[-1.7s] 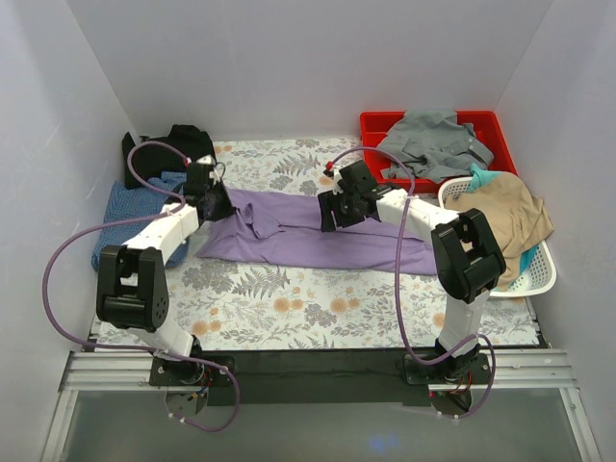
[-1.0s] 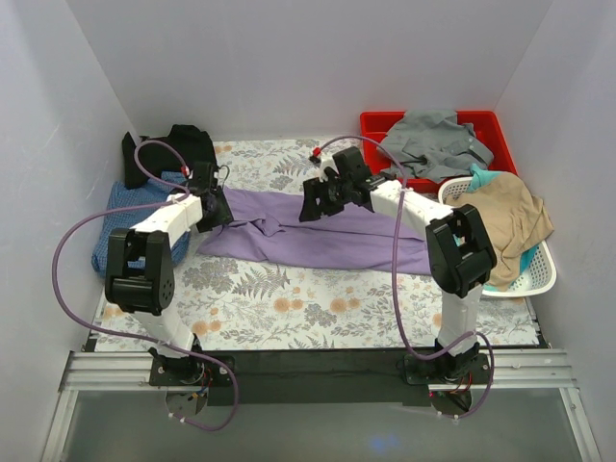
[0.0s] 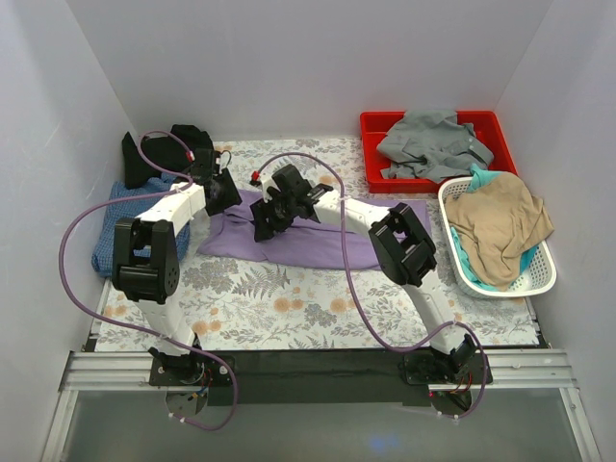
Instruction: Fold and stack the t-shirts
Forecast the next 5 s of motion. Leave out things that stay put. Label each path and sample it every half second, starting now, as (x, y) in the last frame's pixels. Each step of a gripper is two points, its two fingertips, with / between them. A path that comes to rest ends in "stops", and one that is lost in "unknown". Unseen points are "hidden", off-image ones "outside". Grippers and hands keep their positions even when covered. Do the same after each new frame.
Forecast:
robot's left gripper: (223, 210)/(237, 203) (229, 207)/(235, 204) (234, 209)/(236, 208) (237, 194)/(239, 194) (238, 181)/(240, 180) (249, 186)/(257, 182) (249, 201)/(262, 199) (254, 191)/(256, 190) (249, 192)/(266, 192) (251, 185)/(267, 186) (252, 195)/(267, 196)
robot's right gripper: (256, 239)/(267, 230) (257, 227)/(265, 221) (265, 228)/(267, 226) (278, 218)/(278, 218) (284, 200)/(295, 192) (289, 194)/(306, 185) (291, 203)/(308, 194) (290, 206)/(307, 198) (292, 211)/(308, 203) stops

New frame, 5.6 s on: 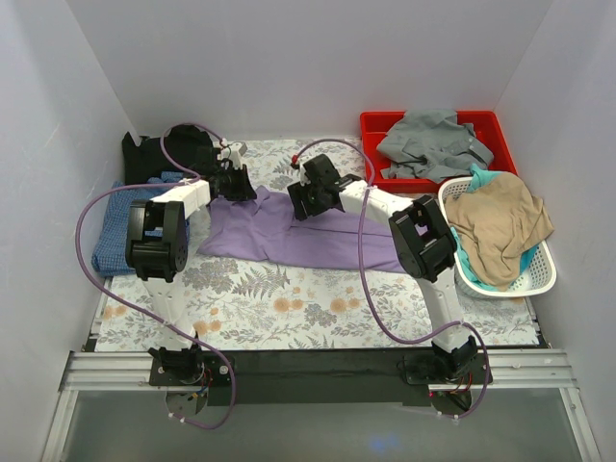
purple t-shirt: (320, 232) (319, 231) (320, 232) (320, 232) (320, 233) (320, 235) (322, 237) (323, 237) (324, 237) (320, 234) (309, 238)
robot's left gripper: (255, 196)/(257, 196) (247, 180)/(251, 180) (239, 192)/(248, 190) (231, 223)/(240, 220) (222, 243)/(231, 240) (214, 252)/(223, 250) (209, 238)/(219, 235) (243, 216)/(251, 212) (247, 233)/(255, 230) (249, 212)/(256, 210) (255, 181)/(263, 179)
robot's right gripper: (297, 216)/(313, 209) (303, 224)/(319, 216) (316, 220)/(333, 212) (330, 208)/(348, 201) (337, 218)/(355, 211) (351, 225)/(369, 222) (356, 229)/(373, 225) (362, 216)/(382, 211) (374, 227)/(393, 223) (368, 244)/(386, 240) (331, 283)/(347, 274)

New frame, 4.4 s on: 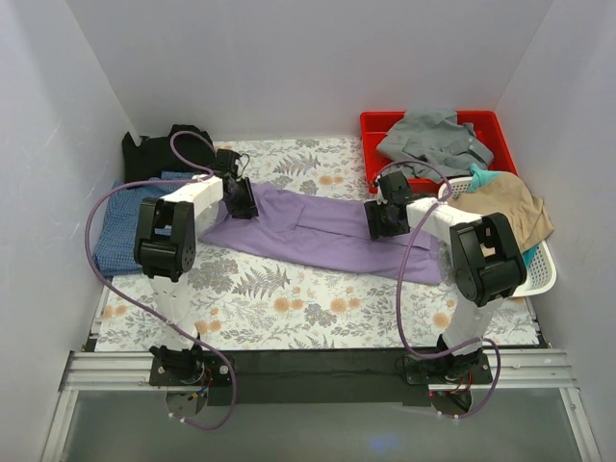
purple t-shirt: (321, 234) (310, 237) (305, 254) (302, 254) stops
robot's left gripper: (249, 217)/(256, 214) (252, 185)/(260, 183) (282, 178)/(289, 177) (301, 171)/(313, 170) (289, 168)/(302, 167) (284, 210)/(298, 208) (282, 313)/(296, 309) (272, 330)/(286, 325) (266, 339)/(281, 333) (253, 339)/(268, 333) (273, 315)/(287, 310)
robot's right gripper: (372, 239)/(390, 236) (336, 275)/(352, 267) (308, 320)/(320, 307) (288, 316)/(301, 303) (298, 288)/(312, 272) (340, 297)/(358, 283) (350, 313)/(371, 304) (337, 310)/(356, 303) (322, 313)/(338, 304) (313, 323)/(328, 313) (304, 335)/(318, 324)

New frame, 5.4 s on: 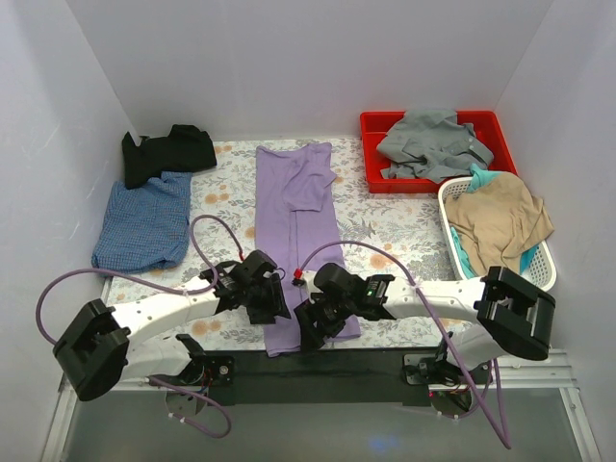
purple t-shirt: (301, 251) (300, 255) (300, 256) (300, 256) (300, 256) (300, 255) (297, 243) (296, 229) (297, 218) stops
robot's left gripper: (275, 321)/(290, 316) (272, 330)/(285, 325) (254, 329)/(280, 318) (248, 351)/(278, 337) (263, 346)/(271, 343) (268, 342)/(270, 341) (274, 314)/(277, 313) (265, 266)/(268, 265) (262, 235)/(264, 234) (247, 231)/(269, 221) (274, 225)/(290, 218)
robot's right gripper: (301, 349)/(315, 336) (313, 308)/(333, 296) (345, 318)/(366, 310) (346, 336)/(366, 331) (336, 333)/(354, 329) (347, 335)/(347, 335) (333, 310)/(333, 310) (332, 264)/(332, 264) (328, 238)/(328, 238) (328, 227)/(340, 223) (320, 231)/(332, 226)

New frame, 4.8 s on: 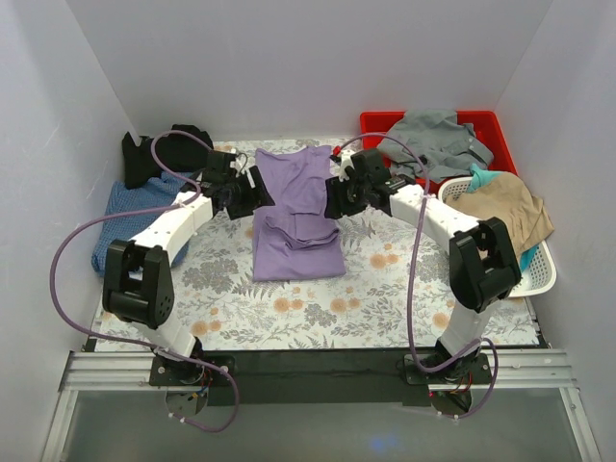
robot's left gripper: (254, 213)/(274, 203) (280, 247)/(295, 239) (280, 241)/(296, 233) (266, 241)/(283, 233) (252, 243)/(272, 235) (236, 228)/(258, 218) (268, 222)/(285, 215) (274, 222)/(289, 215) (273, 209)/(289, 203) (278, 234)/(291, 229) (281, 227)/(295, 221)
robot's right gripper: (325, 216)/(337, 211) (318, 240)/(330, 236) (319, 248)/(331, 244) (316, 244)/(328, 240) (319, 239)/(331, 235) (332, 237)/(345, 232) (318, 236)/(331, 231) (301, 241)/(312, 236) (306, 230)/(318, 226) stops

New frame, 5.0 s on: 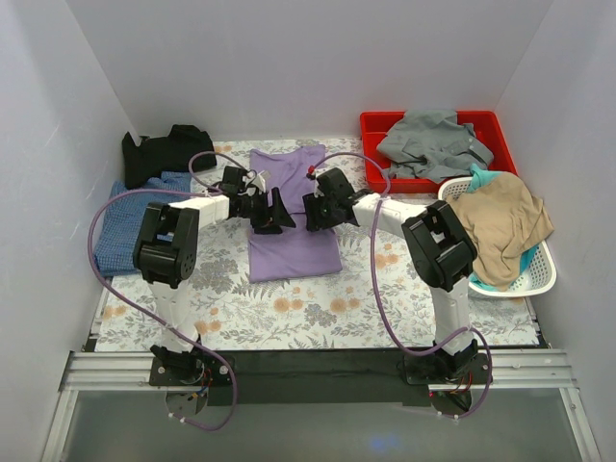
purple t-shirt: (292, 215) (292, 215) (292, 215) (292, 215) (292, 215) (292, 215) (294, 217) (302, 227) stops
robot's left gripper: (281, 231)/(295, 225) (274, 216)/(290, 210) (249, 209)/(275, 200) (243, 259)/(268, 242) (248, 274)/(269, 255) (256, 275)/(263, 268) (261, 269)/(263, 267) (258, 278)/(259, 277) (259, 294)/(261, 293) (263, 245)/(265, 243) (274, 204)/(276, 203)
robot's right gripper: (309, 228)/(322, 224) (310, 230)/(323, 226) (327, 216)/(344, 210) (340, 262)/(355, 259) (336, 266)/(351, 265) (323, 261)/(334, 262) (325, 266)/(325, 266) (337, 277)/(337, 277) (341, 301)/(341, 301) (332, 240)/(332, 240) (336, 212)/(336, 212)

